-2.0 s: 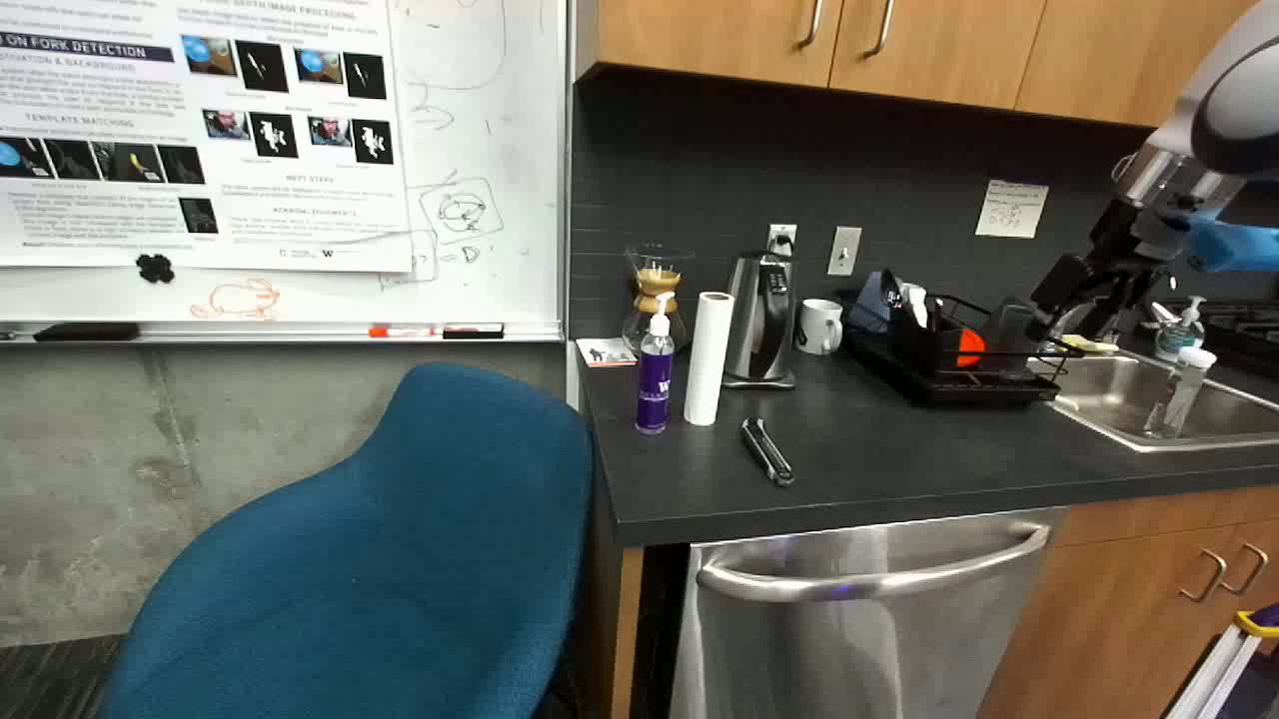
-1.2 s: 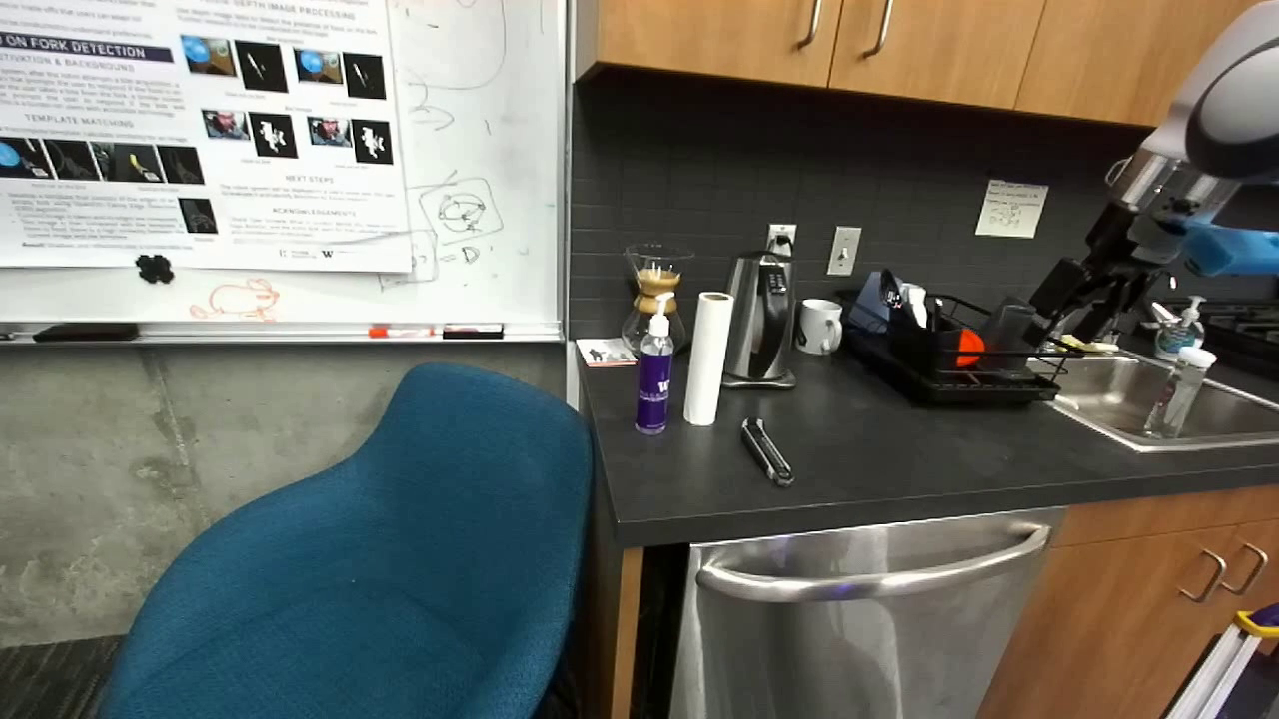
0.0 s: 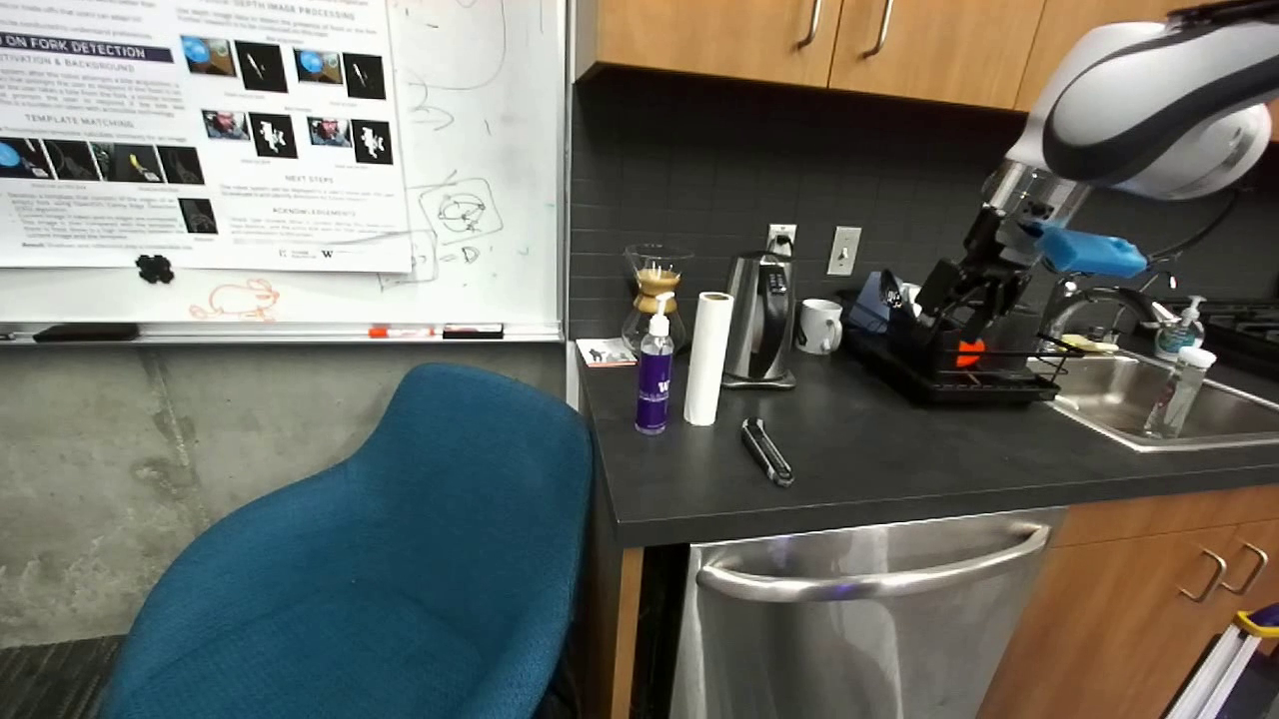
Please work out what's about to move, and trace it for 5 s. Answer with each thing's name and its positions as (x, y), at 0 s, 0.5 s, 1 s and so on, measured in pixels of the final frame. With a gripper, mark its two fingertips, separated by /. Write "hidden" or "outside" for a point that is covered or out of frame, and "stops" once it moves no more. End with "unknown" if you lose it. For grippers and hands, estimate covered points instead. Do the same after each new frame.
gripper: (962, 345)/(918, 345) (901, 338)/(855, 337) (849, 342)/(799, 340) (823, 358)/(771, 355) (821, 358)/(768, 354) (821, 358)/(768, 355) (808, 373)/(755, 370) (792, 391)/(738, 388) (790, 398)/(734, 393) (788, 406)/(733, 401) (787, 413)/(732, 409)

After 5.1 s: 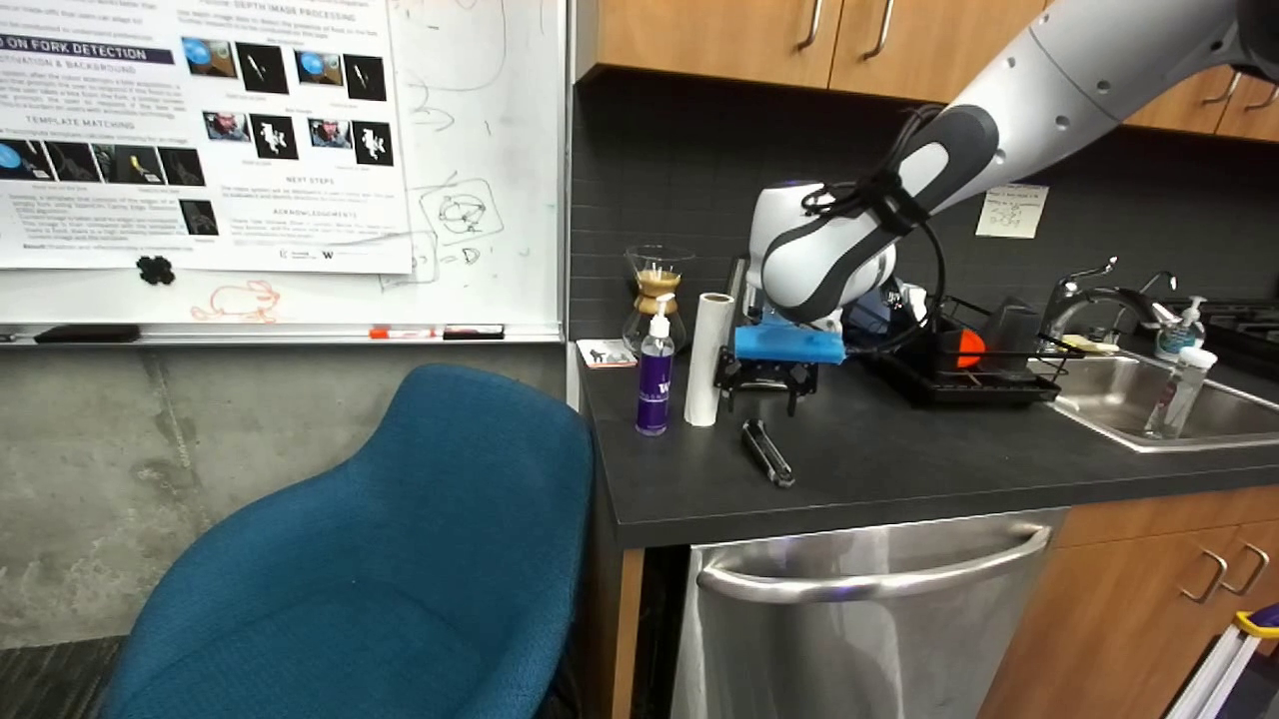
gripper: (788, 414)/(732, 410) (788, 423)/(733, 420) (773, 429)/(745, 427) (768, 428)/(744, 426) (756, 403)/(733, 398) (767, 399)/(729, 392) (777, 408)/(722, 402) (779, 415)/(724, 414) (770, 419)/(724, 417) (749, 415)/(735, 414) (747, 417)/(746, 417)

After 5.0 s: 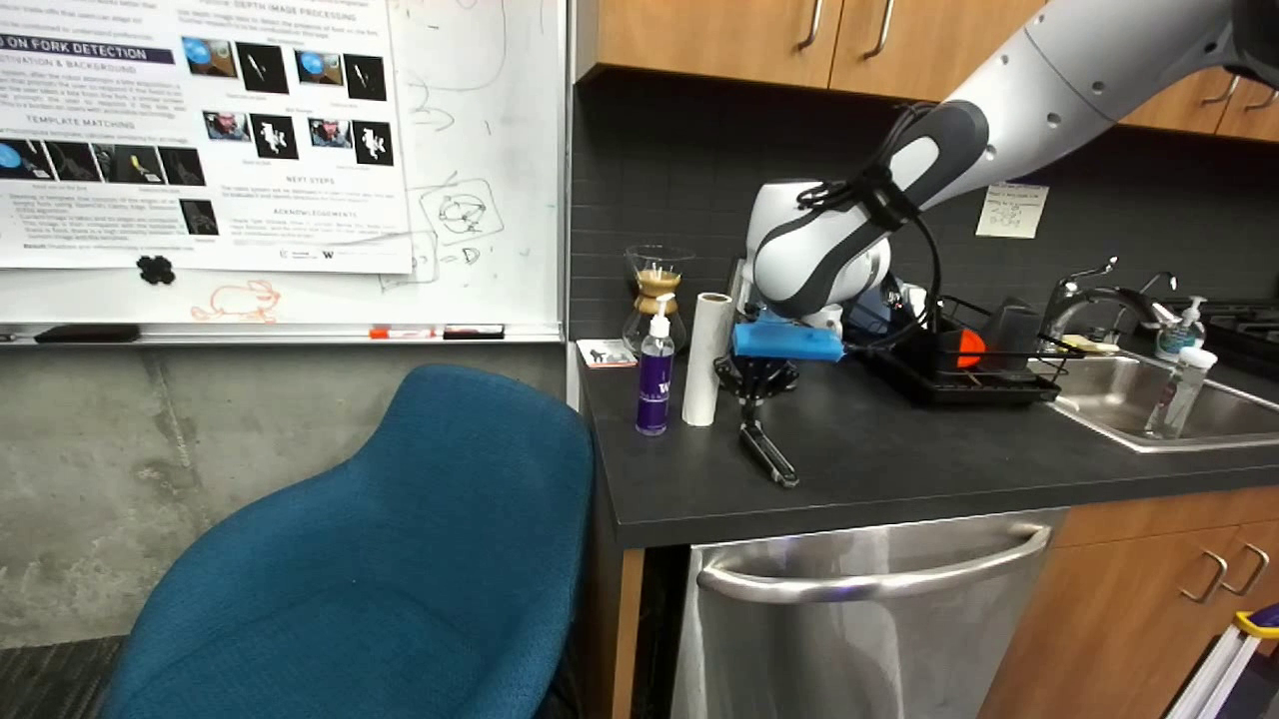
black and metal tongs: (769, 453) (769, 454) (769, 455) (785, 463) (800, 472) stops
gripper: (747, 417)/(746, 417) (751, 422)/(751, 422) (754, 423)/(754, 423) (764, 430)/(764, 430) (784, 444)/(784, 444) (807, 461)/(806, 461) (813, 476)/(812, 476) (801, 459)/(800, 459) (783, 433)/(783, 433) (776, 420)/(776, 420) (774, 429)/(773, 429)

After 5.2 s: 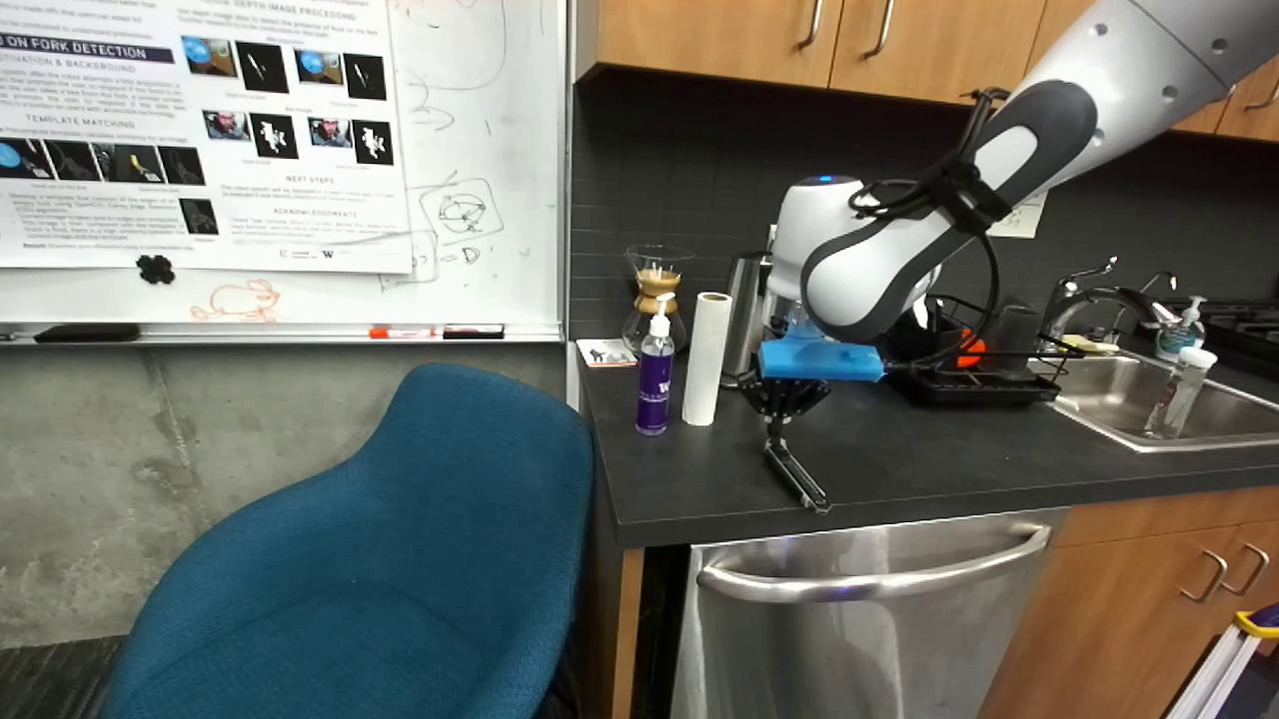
black and metal tongs: (795, 473) (795, 474) (796, 475) (800, 477) (809, 485) stops
gripper: (773, 435)/(772, 435) (772, 440)/(772, 440) (778, 440)/(777, 440) (780, 442)/(780, 442) (788, 448)/(787, 448) (798, 454)/(798, 454) (811, 466)/(810, 466) (812, 468)/(809, 468) (840, 467)/(809, 463) (874, 464)/(812, 448) (890, 467)/(827, 447)

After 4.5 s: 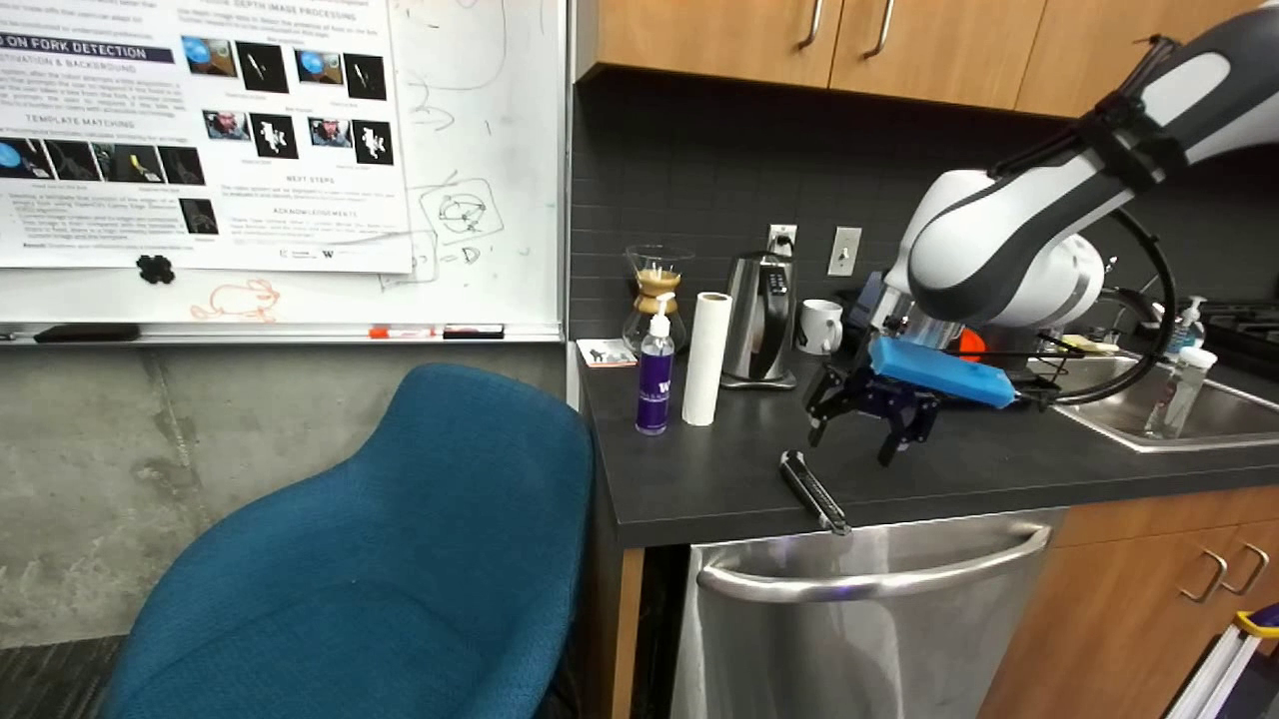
gripper: (876, 464)/(813, 447) (891, 467)/(828, 446) (898, 472)/(839, 448) (903, 473)/(845, 451) (900, 450)/(845, 437) (889, 427)/(833, 445) (894, 449)/(836, 493) (884, 507)/(825, 563) (853, 512)/(793, 569) (860, 512)/(792, 562) (834, 517)/(765, 565)

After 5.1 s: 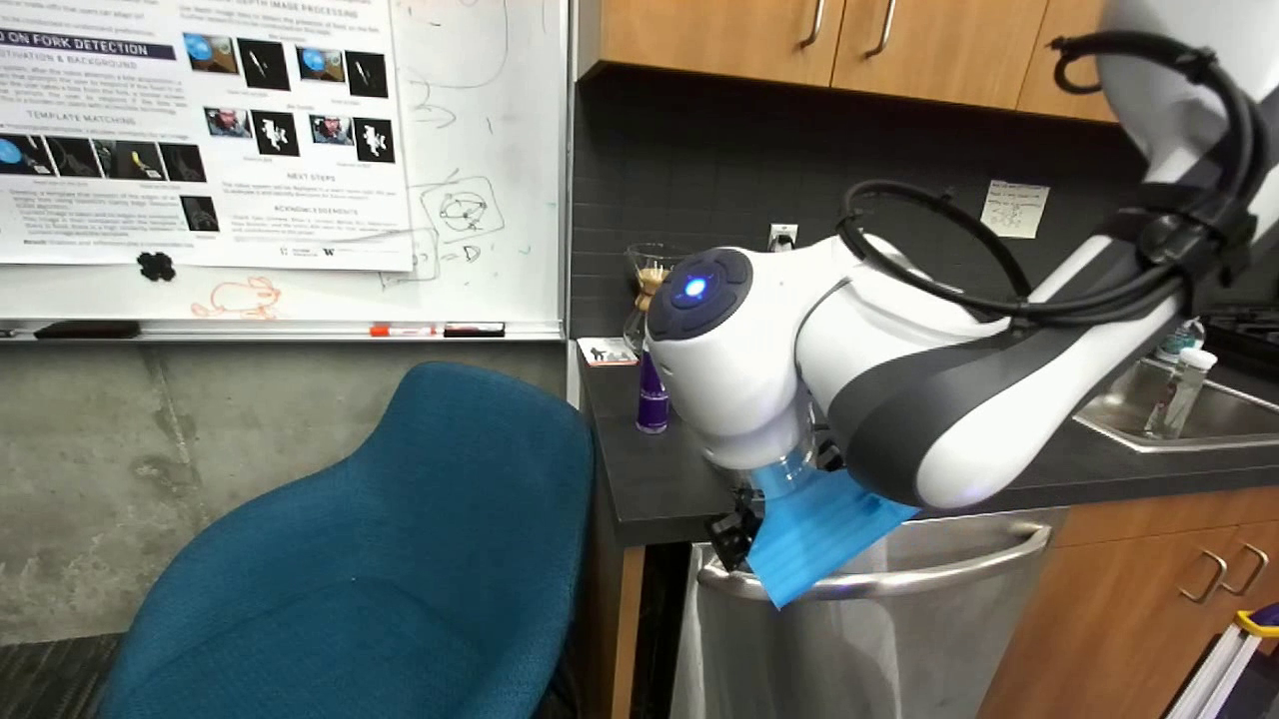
black and metal tongs: hidden hidden (813, 491) (813, 491) (813, 491) (818, 491) (826, 492) (834, 494) (840, 495) (843, 482) (831, 457)
gripper: (830, 515)/(761, 562) (821, 501)/(756, 544) (833, 496)/(770, 538) (844, 497)/(783, 537) (855, 491)/(796, 529) (863, 488)/(807, 525) (857, 499)/(831, 517) (856, 507)/(844, 514) (858, 518)/(845, 524) (861, 497)/(847, 503) (842, 483)/(827, 485)

